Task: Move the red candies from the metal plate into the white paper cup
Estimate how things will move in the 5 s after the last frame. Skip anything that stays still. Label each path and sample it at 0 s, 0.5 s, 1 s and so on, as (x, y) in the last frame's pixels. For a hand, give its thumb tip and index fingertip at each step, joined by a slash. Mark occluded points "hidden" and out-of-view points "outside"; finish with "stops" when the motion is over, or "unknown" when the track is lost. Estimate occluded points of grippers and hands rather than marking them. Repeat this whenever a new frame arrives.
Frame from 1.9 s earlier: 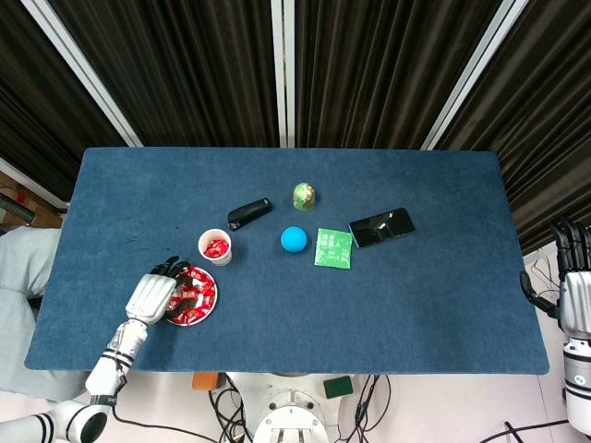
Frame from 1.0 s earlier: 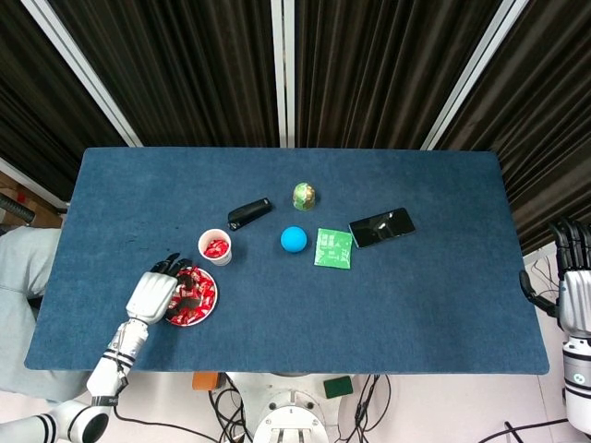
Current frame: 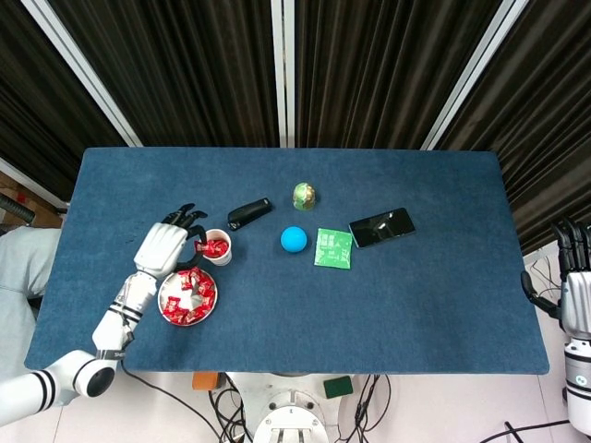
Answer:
red wrapped candy: (186, 281) (186, 281) (186, 281) (186, 281) (186, 281) (185, 282) (184, 286) (181, 286) (176, 283) (177, 256) (208, 246)
left robot hand: (200, 253)/(203, 241) (204, 250)/(211, 229) (171, 275)/(180, 251) (173, 289)/(183, 262) (176, 296)/(186, 268) (178, 295)/(188, 271) (178, 295)/(188, 277) (177, 295)/(186, 279) (175, 292)/(183, 277) (175, 262)/(180, 248) (205, 256)/(212, 240)

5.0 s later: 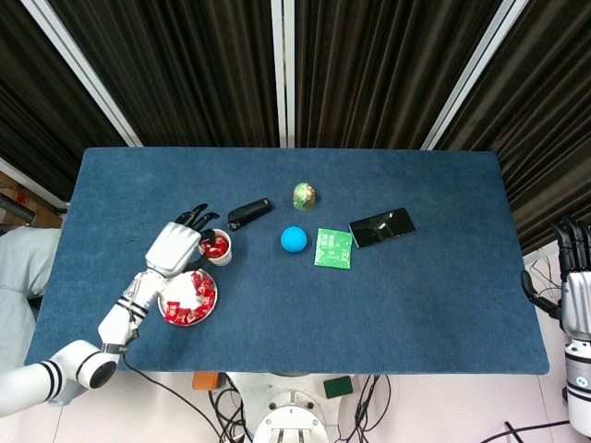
red wrapped candy: (195, 279) (195, 279) (195, 279) (195, 279) (195, 279) (195, 280) (193, 283) (190, 287) (185, 286) (173, 259) (198, 241)
small blue handheld device: hidden hidden hidden hidden hidden hidden hidden (41, 263) (50, 250) (43, 254) (42, 257)
left robot hand: (205, 256)/(212, 240) (209, 251)/(220, 224) (184, 269)/(195, 242) (178, 286)/(191, 259) (185, 294)/(199, 270) (190, 293)/(200, 271) (190, 293)/(199, 274) (187, 295)/(196, 279) (183, 293)/(190, 278) (173, 266)/(177, 252) (198, 250)/(203, 234)
right robot hand: (524, 271)/(554, 224) (525, 270)/(556, 224) (521, 271)/(550, 224) (518, 271)/(545, 224) stops
human hand on the right: outside outside outside outside outside outside outside (28, 268)/(54, 257) (41, 246)/(59, 241) (37, 245)/(54, 253) (37, 248)/(52, 258)
human hand on the left: outside outside outside outside outside outside outside (1, 327)/(10, 328) (2, 347)/(25, 339) (9, 338)/(29, 322) (12, 325)/(30, 308)

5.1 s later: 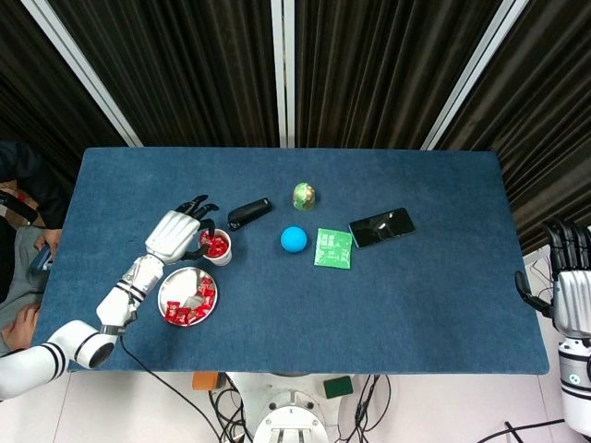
left robot hand: (205, 247)/(211, 232) (211, 245)/(218, 230) (204, 244)/(215, 224) (172, 272)/(182, 253) (161, 309)/(167, 290) (169, 324)/(176, 302) (175, 329)/(185, 306) (176, 327)/(188, 306) (179, 322)/(190, 304) (179, 317)/(188, 301) (177, 313)/(187, 298)
human hand on the left: (13, 322)/(30, 305) (18, 310)/(31, 293) (17, 309)/(29, 294) stops

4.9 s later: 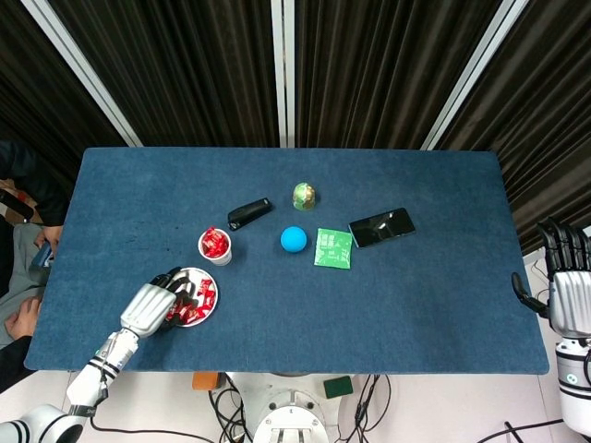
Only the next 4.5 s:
red wrapped candy: (185, 312) (177, 286) (181, 259) (199, 243) (203, 245) stops
left robot hand: (178, 317)/(189, 303) (171, 293)/(179, 277) (175, 266)/(182, 251) (193, 250)/(199, 235) (198, 252)/(204, 237) (201, 253)/(209, 236) (203, 253)/(215, 234) (209, 260)/(222, 238) (142, 299)/(135, 261) (102, 322)/(83, 275)
right robot hand: (515, 273)/(539, 225) (515, 274)/(539, 225) (516, 274)/(542, 226) (519, 273)/(546, 226) (520, 272)/(546, 225) (520, 272)/(546, 225) (520, 272)/(546, 225) (520, 272)/(546, 225) (532, 292)/(555, 242) (539, 305)/(561, 252)

